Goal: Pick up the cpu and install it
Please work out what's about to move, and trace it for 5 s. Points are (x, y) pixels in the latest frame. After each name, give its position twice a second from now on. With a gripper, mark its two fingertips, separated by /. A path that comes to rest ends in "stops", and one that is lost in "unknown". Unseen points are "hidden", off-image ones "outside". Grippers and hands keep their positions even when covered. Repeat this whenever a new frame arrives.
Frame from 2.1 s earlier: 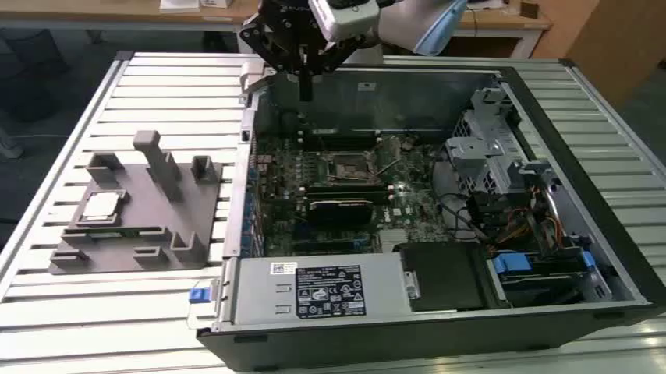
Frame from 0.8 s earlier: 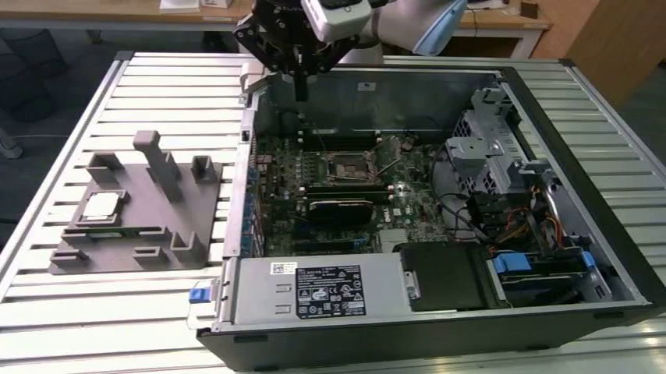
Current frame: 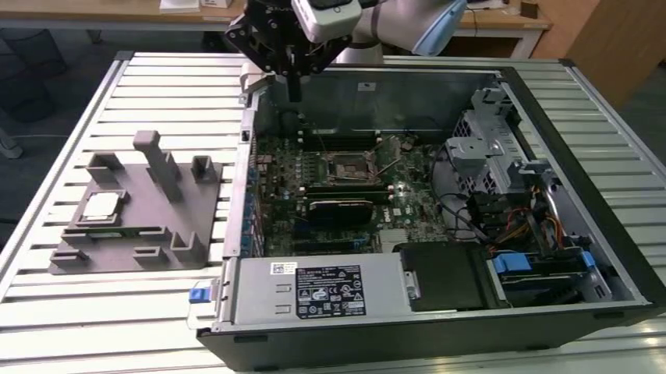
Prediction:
gripper: (296, 106)/(295, 106) (292, 107)/(292, 107) (289, 107)/(289, 107) (286, 107)/(286, 107) (284, 107)/(284, 107) (282, 108)/(282, 108) (280, 108)/(280, 108) (278, 108)/(278, 108) (276, 109)/(276, 109) stops

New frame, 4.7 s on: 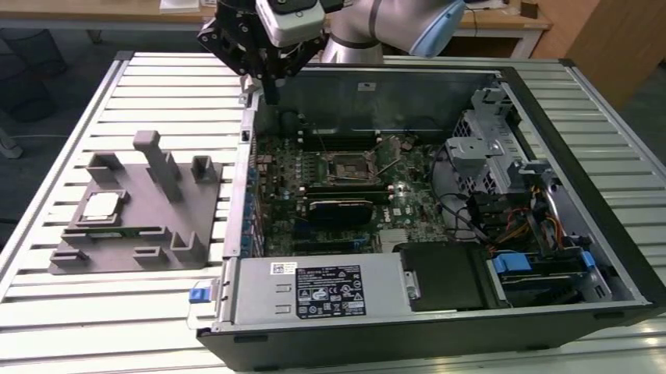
gripper: (274, 109)/(273, 109) (272, 110)/(271, 110) (269, 110)/(269, 110) (268, 111)/(267, 111) (266, 111)/(265, 111) (264, 112)/(263, 112) (262, 112)/(261, 112) (259, 113)/(259, 113) (257, 113)/(257, 113) (255, 114)/(254, 114) (252, 114)/(251, 114)

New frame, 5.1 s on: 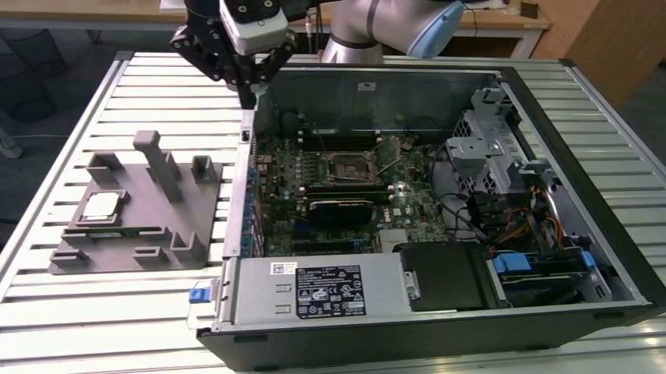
gripper: (251, 114)/(251, 114) (248, 115)/(248, 115) (245, 115)/(245, 115) (240, 115)/(240, 115) (236, 116)/(236, 116) (233, 116)/(233, 116) (230, 117)/(229, 117) (226, 117)/(226, 117) (223, 118)/(223, 118) (221, 118)/(220, 118) (218, 119)/(218, 119)

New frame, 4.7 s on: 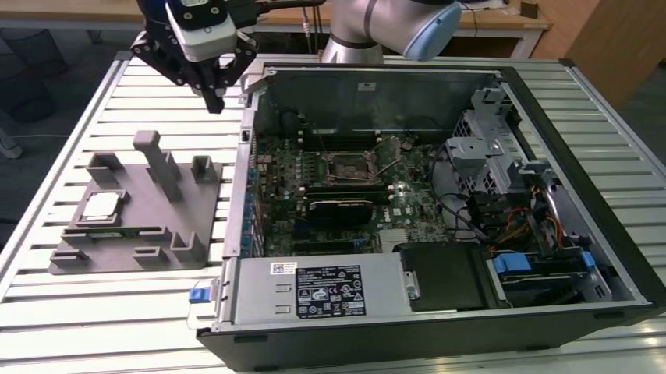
gripper: (220, 118)/(219, 118) (217, 119)/(217, 119) (215, 119)/(214, 119) (213, 120)/(212, 120) (208, 120)/(207, 120) (200, 121)/(199, 121) (193, 122)/(192, 122) (187, 122)/(186, 122) (181, 123)/(180, 123) (176, 123)/(175, 123) (172, 124)/(172, 124)

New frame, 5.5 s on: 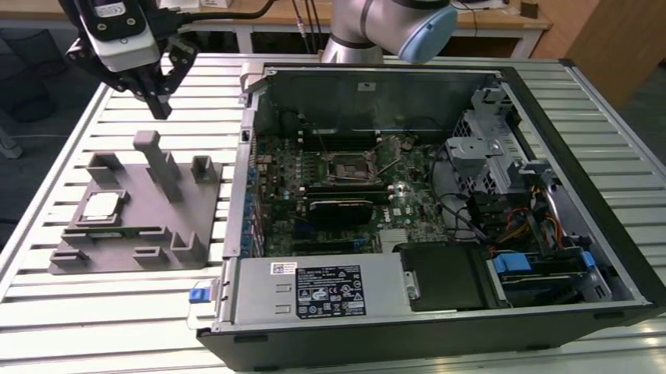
gripper: (168, 124)/(168, 124) (164, 125)/(164, 125) (160, 125)/(160, 125) (156, 126)/(155, 126) (151, 127)/(151, 127) (147, 127)/(147, 127) (140, 128)/(140, 128) (131, 128)/(131, 128) (120, 129)/(119, 129) (110, 130)/(109, 130) (98, 131)/(98, 131)

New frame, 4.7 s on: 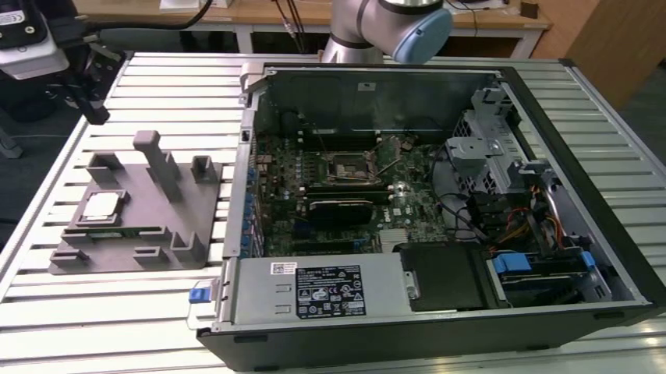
gripper: (106, 130)/(105, 130) (92, 131)/(92, 131) (79, 132)/(78, 132) (68, 132)/(67, 132) (58, 133)/(58, 133) (51, 134)/(51, 134) stops

